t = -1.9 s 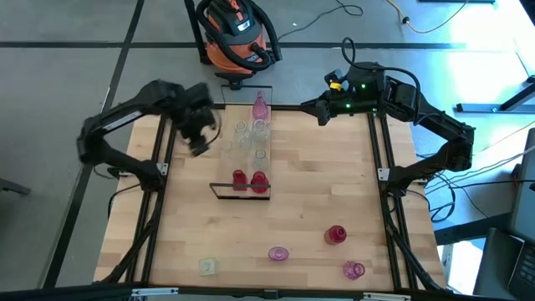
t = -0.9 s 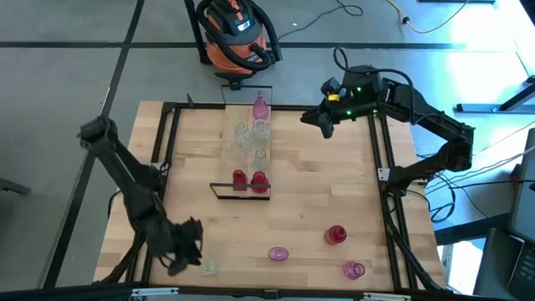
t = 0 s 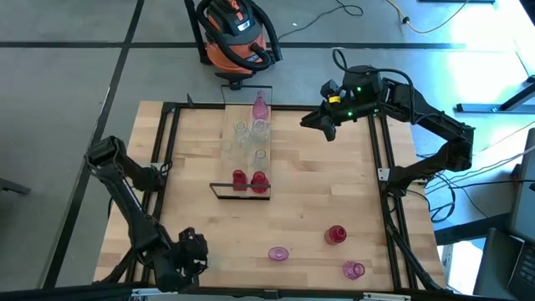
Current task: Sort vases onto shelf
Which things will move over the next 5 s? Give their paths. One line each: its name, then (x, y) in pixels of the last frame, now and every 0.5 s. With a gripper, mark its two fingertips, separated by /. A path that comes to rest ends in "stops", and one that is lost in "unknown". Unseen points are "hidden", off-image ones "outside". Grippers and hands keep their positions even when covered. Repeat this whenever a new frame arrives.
clear square glass vase: (208, 265) (208, 263) (208, 263) (208, 263) (209, 261) (211, 256) (216, 252) (220, 247) (216, 238) (213, 228) (210, 218)
robot's left gripper: (208, 260)/(209, 267) (203, 251)/(204, 256) (205, 258)/(205, 262) (208, 254)/(209, 267) (210, 250)/(211, 265) (214, 247)/(215, 261) (215, 247)/(216, 260) (221, 237)/(223, 249) (229, 216)/(231, 228) (230, 216)/(233, 228) (210, 211)/(214, 221)

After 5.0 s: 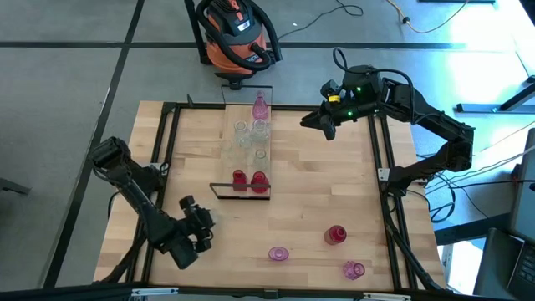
clear square glass vase: (210, 218) (192, 203) (191, 181) (186, 154) (200, 145) (211, 134) (216, 134) (220, 134) (224, 134) stops
robot's left gripper: (210, 211)/(214, 221) (186, 197)/(193, 206) (187, 174)/(195, 182) (184, 146)/(193, 153) (195, 139)/(204, 145) (210, 125)/(217, 133) (214, 121)/(217, 131) (223, 127)/(224, 137) (228, 129)/(229, 138) (228, 127)/(229, 137) (230, 129)/(231, 141)
robot's right gripper: (301, 124)/(302, 121) (301, 123)/(302, 120) (301, 123)/(302, 121) (300, 123)/(302, 120) (297, 119)/(298, 116) (294, 128)/(295, 125) (292, 138)/(293, 134) stops

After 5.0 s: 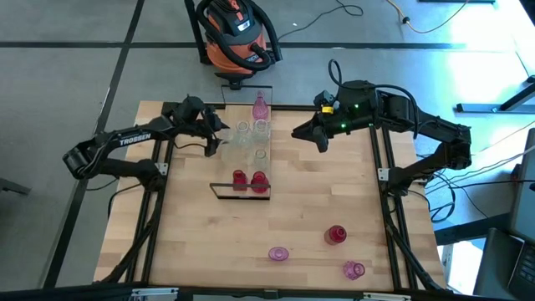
red glass vase: (335, 235) (335, 235) (335, 235) (335, 235) (335, 235) (334, 235) (329, 228) (309, 196) (284, 181) (277, 181) (269, 181)
red glass vase: (259, 182) (259, 182) (259, 182) (259, 182) (259, 182) (259, 182) (259, 182) (259, 182) (258, 183) (252, 184) (246, 185)
robot's left gripper: (230, 129)/(231, 141) (231, 115)/(233, 128) (218, 108)/(222, 119) (209, 157)/(206, 164) (215, 169)/(215, 179) (219, 173)/(219, 182) (219, 172)/(219, 182) (219, 171)/(218, 182) (217, 171)/(215, 182) stops
robot's right gripper: (292, 135)/(293, 132) (292, 135)/(293, 132) (302, 150)/(304, 146) (335, 201)/(336, 196) (346, 230)/(348, 226) (341, 233)/(344, 228) (335, 225)/(335, 225) (315, 186)/(315, 186) (286, 177)/(286, 176) (277, 177)/(277, 177) (271, 175)/(271, 175)

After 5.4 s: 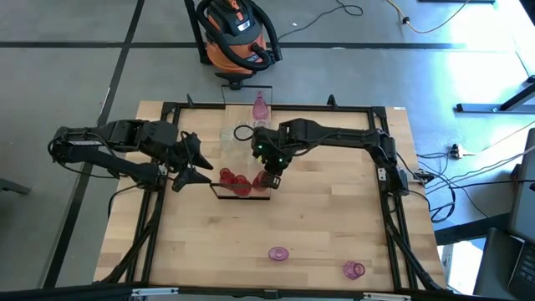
robot's right gripper: (269, 174)/(269, 174) (269, 172)/(269, 172) (267, 176)/(268, 173) (260, 177)/(261, 174) (257, 177)/(259, 173) (255, 167)/(257, 164) (290, 173)/(292, 169) (347, 234)/(350, 231) (361, 262)/(369, 257) (361, 266)/(368, 262) (360, 270)/(367, 265)

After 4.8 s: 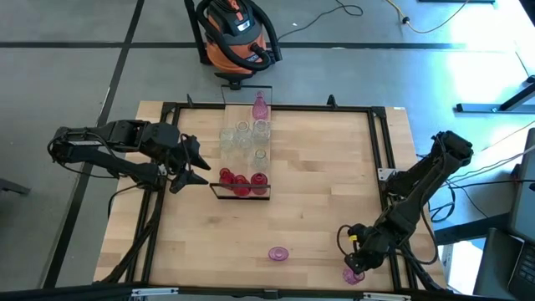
pink textured glass vase: (354, 273) (354, 273) (354, 273) (353, 273) (347, 259) (338, 236) (324, 198) (304, 156) (291, 146) stops
robot's left gripper: (211, 170)/(209, 183) (211, 170)/(209, 182) (211, 170)/(209, 183) (211, 170)/(209, 183) (211, 169)/(209, 182) (217, 157)/(216, 171) (241, 155)/(240, 170) (272, 142)/(270, 162) (297, 136)/(296, 156) (301, 136)/(301, 151) (302, 139)/(301, 148)
robot's right gripper: (360, 270)/(367, 265) (356, 270)/(363, 266) (359, 273)/(366, 269) (357, 275)/(364, 270) (355, 272)/(360, 270) (348, 253)/(348, 253) (332, 199)/(332, 199) (315, 151)/(315, 151) (300, 147)/(300, 147) (297, 144)/(297, 144) (295, 142)/(296, 142)

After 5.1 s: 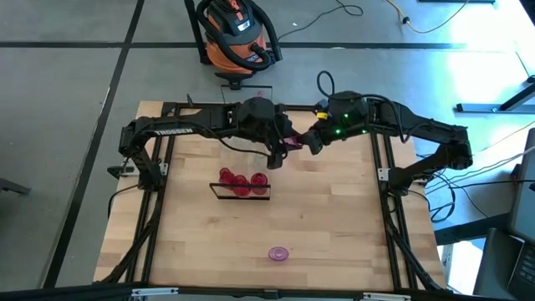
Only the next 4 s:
pink textured glass vase: (292, 143) (283, 143) (268, 127) (237, 105) (222, 101) (229, 102) (235, 102) (237, 109) (237, 112)
robot's left gripper: (301, 138)/(301, 147) (289, 140)/(290, 148) (283, 127)/(284, 135) (237, 91)/(240, 98) (226, 91)/(228, 96) (245, 88)/(245, 92) (247, 92)/(246, 96) (240, 95)/(240, 100) (245, 103)/(245, 108)
robot's right gripper: (295, 141)/(296, 141) (294, 141)/(297, 138) (306, 135)/(308, 132) (313, 135)/(316, 132) (310, 127)/(314, 125) (304, 125)/(308, 124) (305, 122)/(309, 121) (305, 122)/(309, 122) (295, 135)/(299, 134)

